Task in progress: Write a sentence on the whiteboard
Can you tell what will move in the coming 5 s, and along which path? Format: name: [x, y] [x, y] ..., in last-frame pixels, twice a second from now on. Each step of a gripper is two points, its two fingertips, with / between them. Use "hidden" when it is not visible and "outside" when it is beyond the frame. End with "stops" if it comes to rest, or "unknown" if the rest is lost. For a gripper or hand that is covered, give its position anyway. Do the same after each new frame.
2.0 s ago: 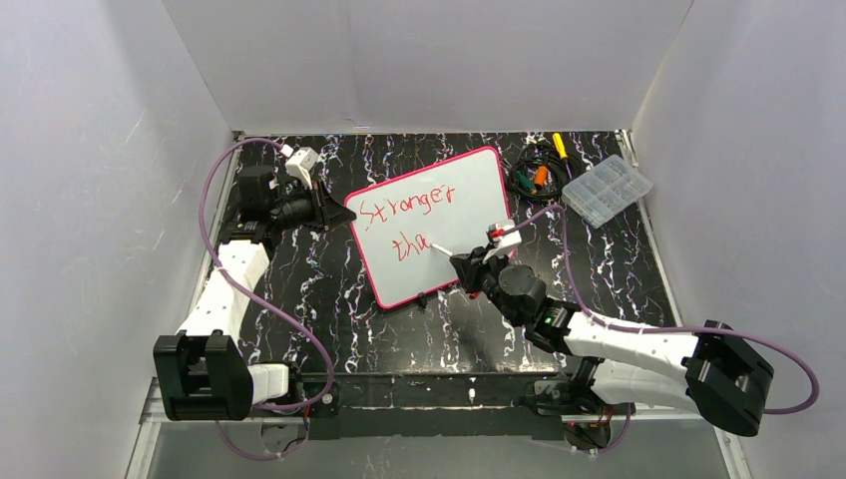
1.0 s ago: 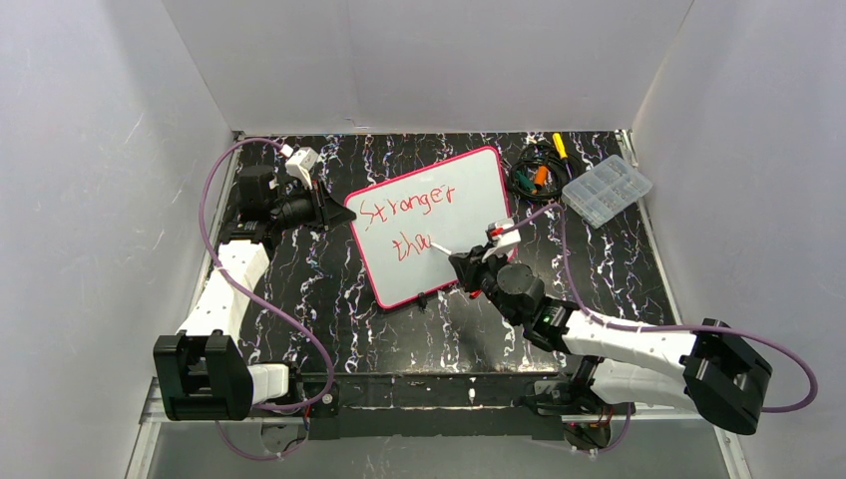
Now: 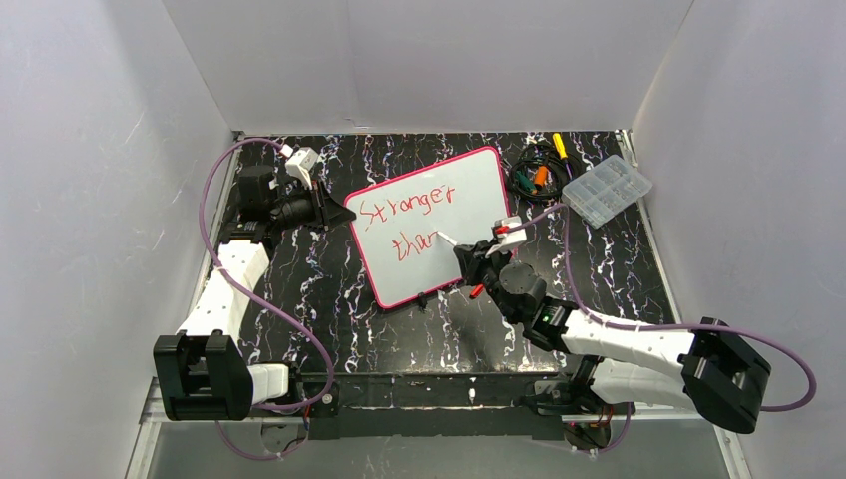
white marker pen: [451, 241] [454, 250] [462, 246] [471, 238] [469, 236] [467, 241] [468, 244] [464, 238] [467, 241] stops
robot's right gripper: [457, 245]/[461, 244] [461, 253]/[465, 252] [467, 253]/[471, 253] [481, 241]/[485, 240] [477, 239]/[480, 239] [474, 247]/[477, 246] [477, 249]/[481, 249] [471, 242]/[475, 241] [474, 244]/[477, 243] [476, 250]/[479, 249] [478, 249]/[481, 248]

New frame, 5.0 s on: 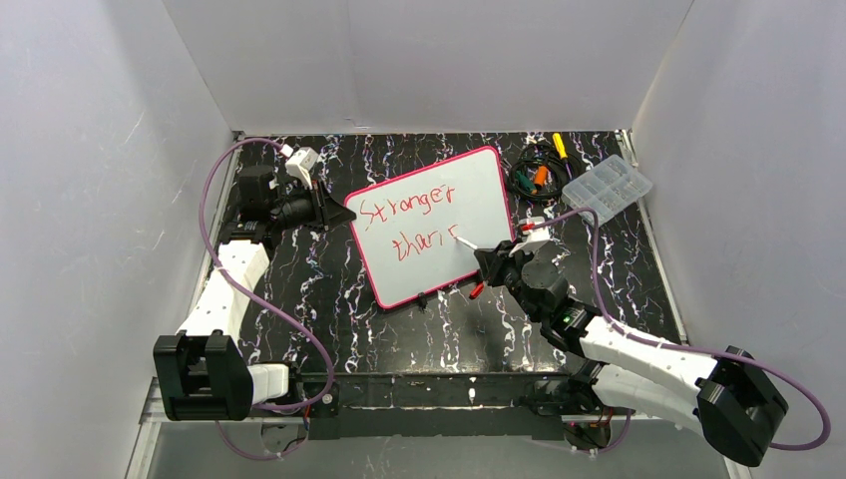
white marker pen: [471, 245] [474, 245] [472, 231] [471, 229] [472, 236] [473, 241] [474, 238] [478, 236] [480, 242] [482, 236] [483, 232]
robot's right gripper: [478, 249]/[482, 248] [481, 248]/[485, 248] [476, 233]/[480, 233] [477, 231]/[481, 230] [480, 242]/[484, 241] [481, 247]/[484, 247] [480, 241]/[484, 241] [484, 240]/[488, 240] [486, 247]/[490, 247] [489, 241]/[493, 241] [491, 236]/[494, 236]

